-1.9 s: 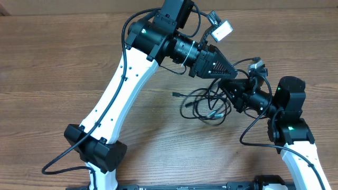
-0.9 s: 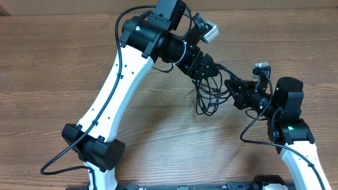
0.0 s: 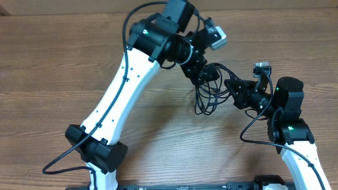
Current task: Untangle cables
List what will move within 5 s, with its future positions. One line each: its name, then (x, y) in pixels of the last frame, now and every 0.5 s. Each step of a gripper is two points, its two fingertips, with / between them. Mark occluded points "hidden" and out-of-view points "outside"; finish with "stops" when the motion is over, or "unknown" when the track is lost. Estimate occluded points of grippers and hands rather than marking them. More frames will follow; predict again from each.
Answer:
tangled black cables: (212, 89) (208, 89) (205, 92) (202, 95) (202, 95) (205, 91) (199, 88) (195, 84) (206, 75) (223, 65) (220, 68)
robot's left gripper: (205, 55)/(219, 78) (162, 45)/(189, 60) (156, 47)/(183, 61) (187, 55)/(202, 80) (197, 59)/(206, 79) (203, 70)/(203, 70) (198, 65)/(198, 65) (196, 62)/(196, 63) (207, 49)/(207, 49) (228, 48)/(228, 48) (217, 41)/(217, 42)
robot's right gripper: (227, 81)/(227, 81) (223, 83)/(223, 83) (223, 84)/(223, 84) (222, 83)/(222, 83) (215, 86)/(215, 85) (215, 86)/(215, 86) (217, 86)/(220, 85) (226, 83)/(233, 84) (216, 83)/(226, 81) (224, 87)/(233, 89) (244, 89)/(258, 100)

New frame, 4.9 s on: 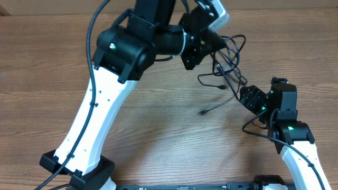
tangled black cables: (227, 65) (195, 80) (205, 82) (204, 89) (204, 95) (201, 84) (201, 82) (212, 86) (211, 90) (205, 88) (209, 96)
robot's left gripper: (223, 44)/(223, 44) (205, 42)/(205, 42) (216, 40)/(216, 40) (227, 44)/(227, 44) (228, 46)/(228, 46) (217, 22)/(217, 22) (224, 20)/(224, 20) (246, 28)/(246, 28) (230, 29)/(230, 29) (184, 42)/(185, 42) (164, 57)/(173, 62)
robot's right gripper: (243, 90)/(255, 99) (244, 86)/(260, 100) (221, 80)/(235, 83) (224, 83)/(226, 83) (229, 85)/(234, 87) (222, 83)/(232, 86) (213, 85)/(221, 86) (211, 86)/(215, 88) (212, 88)/(212, 88) (220, 84)/(220, 84) (242, 84)/(242, 84)

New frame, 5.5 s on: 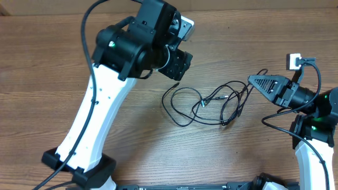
tangled black cables: (212, 104) (217, 104) (222, 103) (224, 105) (225, 104) (225, 104) (222, 103) (198, 90) (189, 83) (193, 88) (198, 93)
robot's left gripper: (171, 58)/(190, 68) (197, 76)/(211, 89) (214, 93)/(224, 110) (224, 97)/(231, 120) (216, 104)/(223, 125) (210, 114)/(216, 135) (207, 127)/(207, 127) (200, 75)/(200, 75) (193, 61)/(193, 61) (202, 62)/(202, 62) (209, 66)/(209, 66)
robot's right gripper: (249, 77)/(249, 77) (258, 72)/(258, 72) (268, 69)/(268, 69) (268, 69)/(268, 69) (268, 69)/(268, 69) (267, 70)/(267, 70) (265, 73)/(265, 73) (263, 77)/(263, 78) (262, 74)/(262, 83) (263, 72)/(254, 87) (239, 73)/(234, 84)

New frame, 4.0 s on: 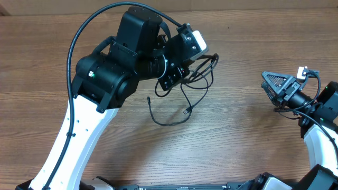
tangled black cables: (189, 83) (193, 88) (198, 93) (203, 98) (204, 98) (200, 98) (200, 99) (201, 99) (202, 99) (201, 98) (206, 100)
robot's left gripper: (193, 61)/(193, 61) (202, 62)/(202, 62) (209, 66)/(209, 66) (225, 80)/(225, 80) (225, 79)/(225, 79) (226, 80)/(226, 80) (230, 82)/(230, 82) (224, 81)/(224, 81) (220, 79)/(220, 79) (219, 82)/(219, 82) (209, 78)/(220, 100)
robot's right gripper: (262, 74)/(262, 83) (263, 72)/(254, 87) (239, 73)/(234, 84) (235, 74)/(232, 82) (234, 75)/(232, 81) (233, 77)/(232, 80) (233, 76)/(232, 81) (234, 77)/(231, 82) (234, 77)/(231, 82) (232, 80)/(232, 80) (235, 73)/(235, 73)

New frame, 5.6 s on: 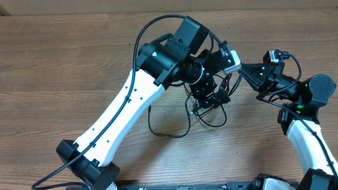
tangled black cables: (207, 99) (204, 100) (202, 101) (199, 102) (197, 102) (198, 101) (198, 99) (194, 92) (180, 87) (148, 85) (180, 77)
robot's left gripper: (220, 74)/(230, 102) (225, 79)/(237, 104) (230, 89)/(230, 89) (227, 85)/(227, 85) (224, 77)/(224, 78) (230, 79)/(230, 79) (224, 79)/(225, 79) (181, 72)/(181, 72) (136, 60)/(137, 60) (126, 54)/(126, 54) (177, 52)/(177, 52)
robot's right gripper: (238, 67)/(238, 67) (228, 64)/(228, 64) (229, 64)/(229, 64) (241, 58)/(234, 70) (230, 66)/(225, 75) (220, 69)/(218, 74) (219, 72)/(219, 72) (239, 69)/(239, 69) (266, 61)/(266, 61) (279, 60)/(274, 63) (255, 55)/(241, 76)

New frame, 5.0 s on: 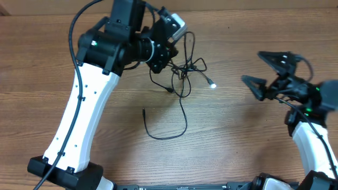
tangled black cables: (180, 77) (180, 77) (181, 77) (182, 78) (179, 80) (183, 80) (177, 80) (176, 66) (165, 57) (157, 60) (151, 68)
robot's left gripper: (177, 52)/(177, 52) (179, 50)/(179, 50) (181, 51)/(181, 51) (185, 54)/(185, 54) (161, 54)/(161, 54) (154, 53)/(154, 54) (159, 50)/(160, 50) (171, 30)/(171, 30) outside outside outside
robot's right gripper: (255, 55)/(241, 76) (221, 63)/(217, 83) (204, 68)/(204, 80) (197, 73)/(197, 74) (206, 63)/(206, 63) (255, 60)/(255, 60) (267, 53)/(257, 72) (246, 57)/(240, 75) (237, 60)/(232, 77) (232, 62)/(229, 77) (232, 62)/(229, 77)

